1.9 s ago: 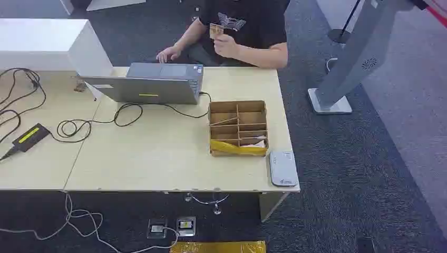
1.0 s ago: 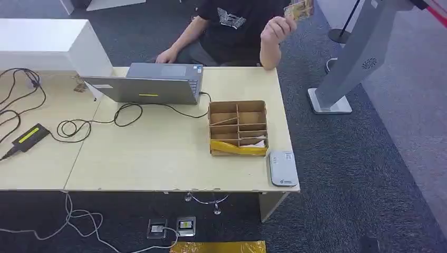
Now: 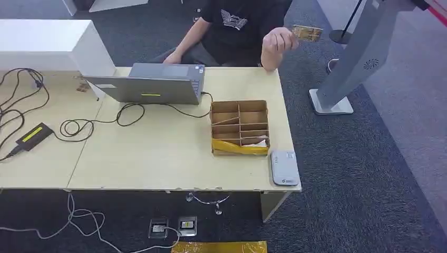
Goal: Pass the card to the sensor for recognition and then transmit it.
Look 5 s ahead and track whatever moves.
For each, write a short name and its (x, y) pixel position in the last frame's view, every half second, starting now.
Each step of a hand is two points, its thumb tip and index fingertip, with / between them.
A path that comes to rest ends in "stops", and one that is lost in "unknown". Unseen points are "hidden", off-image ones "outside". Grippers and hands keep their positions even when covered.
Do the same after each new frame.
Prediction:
gold card: (307, 33) (302, 31) (298, 38) (275, 66) (305, 110) (305, 111) (314, 106) (320, 117) (325, 133) (315, 159) (305, 165)
robot hand: outside outside (395, 102)/(393, 64) (330, 116)/(330, 75) (307, 122)/(306, 85) (306, 117)/(300, 96) (307, 106)/(309, 92) (312, 116)/(316, 105) (318, 130)/(322, 121) (308, 156)/(313, 147) (297, 161)/(302, 153)
human hand on the right: (292, 34)/(297, 42) (288, 33)/(291, 41) (286, 37)/(284, 47) (272, 57)/(275, 64) (308, 95)/(305, 103) (307, 101)/(304, 108) (306, 87)/(302, 93) (269, 39)/(270, 41) (240, 2)/(244, 0) stops

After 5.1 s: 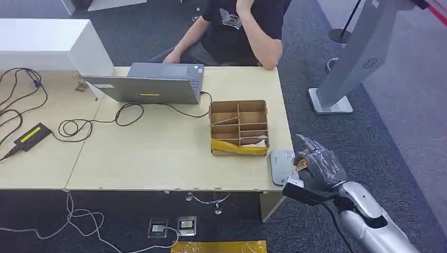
gold card: (304, 165) (305, 166) (304, 169) (303, 168) (316, 140) (328, 111) (313, 100) (287, 100) (280, 99) (246, 63) (225, 73)
robot hand: (295, 161)/(300, 153) (297, 163)/(300, 154) (295, 166)/(299, 158) (295, 166)/(299, 158) (307, 138)/(312, 130) (320, 111)/(326, 102) (304, 100)/(311, 91) (278, 100)/(284, 90) (273, 107)/(275, 92) (270, 126)/(270, 91) (265, 145)/(268, 106)
human hand on the right: (239, 2)/(244, 0) (239, 2)/(244, 0) (238, 2)/(245, 0) (239, 2)/(246, 0) (242, 2)/(249, 0) (245, 2)/(252, 0) (273, 50)/(285, 50) (280, 84)/(270, 91) (277, 90)/(267, 101) (251, 57)/(247, 66) (228, 65)/(226, 71)

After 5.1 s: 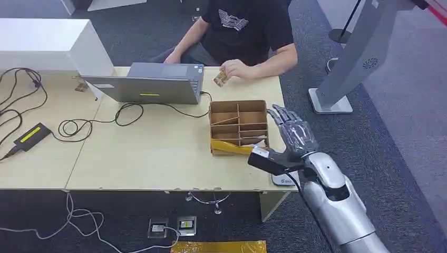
robot hand: (264, 149)/(267, 110) (259, 154)/(263, 115) (249, 155)/(253, 116) (238, 155)/(243, 117) (235, 154)/(237, 117) (237, 152)/(239, 115) (242, 155)/(243, 119) (246, 157)/(246, 121) (249, 151)/(249, 126) (250, 143)/(251, 132) (248, 143)/(250, 133)

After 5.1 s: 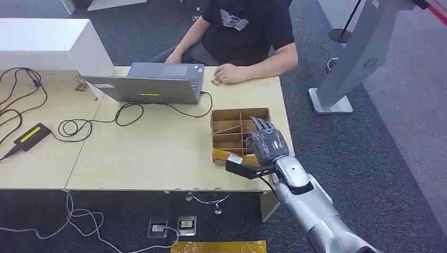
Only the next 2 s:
gold card: hidden (255, 89) (252, 82) (248, 75) (245, 67)
robot hand: (248, 143)/(250, 133) (254, 85)/(258, 78) (255, 88)/(257, 74) (257, 91)/(257, 71) (258, 94)/(256, 67)
human hand on the right: (217, 72)/(216, 80) (219, 71)/(219, 80) (230, 69)/(228, 78) (241, 67)/(238, 75) (251, 64)/(247, 73)

